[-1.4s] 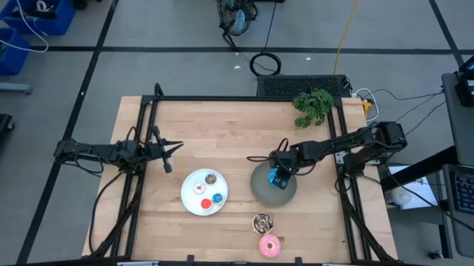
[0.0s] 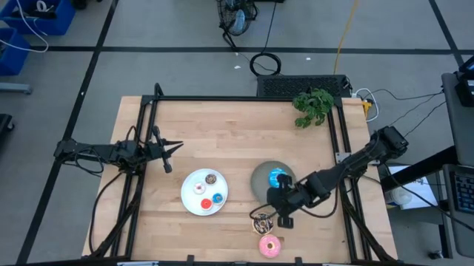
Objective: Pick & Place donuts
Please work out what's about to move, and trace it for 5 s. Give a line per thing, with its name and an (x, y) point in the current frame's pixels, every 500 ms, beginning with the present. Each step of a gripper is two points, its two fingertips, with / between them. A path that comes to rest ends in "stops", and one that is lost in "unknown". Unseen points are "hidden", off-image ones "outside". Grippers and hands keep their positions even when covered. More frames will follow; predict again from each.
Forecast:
robot's right gripper: (270, 205)/(270, 205) (260, 216)/(260, 214) (260, 231)/(260, 231) (263, 236)/(263, 236) (262, 224)/(262, 224) (259, 221)/(258, 214) (257, 221)/(255, 212) (259, 224)/(257, 215) (259, 223)/(258, 215) (259, 218)/(259, 217) (270, 214)/(270, 213)

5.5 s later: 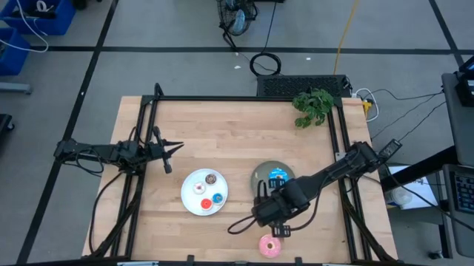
robot's right gripper: (273, 211)/(273, 211) (272, 206)/(272, 205) (265, 191)/(265, 191) (261, 173)/(261, 172) (257, 180)/(257, 180) (257, 182)/(257, 182) (258, 182)/(258, 181) (256, 184)/(257, 177) (258, 182)/(259, 174) (256, 175)/(257, 166) (257, 177)/(257, 176)

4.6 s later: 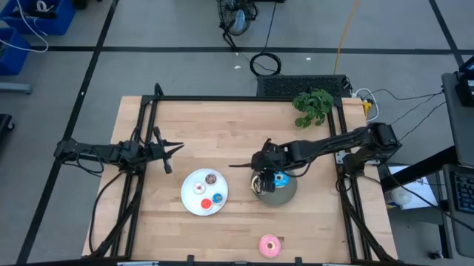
robot's right gripper: (256, 174)/(257, 167) (257, 178)/(257, 178) (261, 177)/(261, 177) (257, 175)/(257, 175) (258, 193)/(258, 193) (262, 222)/(262, 222) (266, 238)/(266, 238) (264, 238)/(264, 238) (262, 238)/(262, 235) (270, 242)/(271, 231) (270, 244)/(271, 233)

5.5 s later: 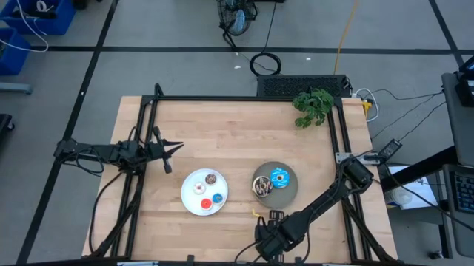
large pink donut: hidden hidden hidden (271, 202) (272, 202) (274, 205) (276, 203) (280, 199) (281, 202) (282, 195) (282, 193)
robot's right gripper: (269, 248)/(270, 237) (271, 245)/(272, 237) (275, 237)/(275, 236) (271, 200)/(271, 200) (272, 197)/(272, 196) (274, 201)/(274, 201) (273, 197)/(273, 197) (278, 197)/(278, 196) (280, 201)/(280, 201) (281, 196)/(281, 195) (280, 194)/(281, 191)

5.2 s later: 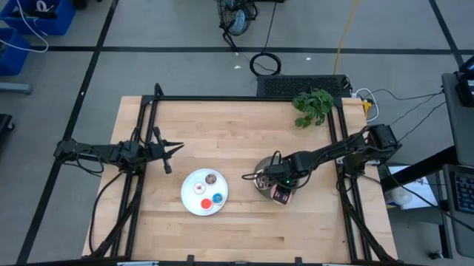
robot's left gripper: (185, 143)/(185, 145) (185, 143)/(185, 145) (184, 143)/(185, 145) (184, 143)/(185, 145) (184, 143)/(185, 145) (184, 143)/(185, 145) (184, 143)/(185, 145) (184, 143)/(185, 145) (184, 143)/(185, 145) (182, 138)/(183, 139) (180, 134)/(181, 135)
robot's right gripper: (279, 192)/(281, 188) (279, 191)/(282, 184) (279, 190)/(283, 180) (277, 193)/(280, 187) (280, 207)/(280, 207) (283, 209)/(283, 209) (282, 201)/(282, 201) (281, 204)/(281, 204) (286, 205)/(286, 205) (282, 177)/(282, 177) (286, 163)/(286, 163)

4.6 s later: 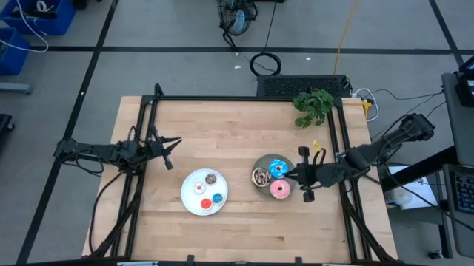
robot's left gripper: (182, 138)/(183, 139) (180, 134)/(181, 135) (183, 139)/(184, 141) (184, 146)/(185, 148) (185, 151)/(185, 153) (185, 159)/(185, 161) stops
robot's right gripper: (283, 175)/(283, 175) (288, 160)/(288, 160) (298, 155)/(298, 155) (297, 158)/(297, 158) (296, 159)/(296, 159) (296, 162)/(296, 162) (299, 159)/(299, 159) stops

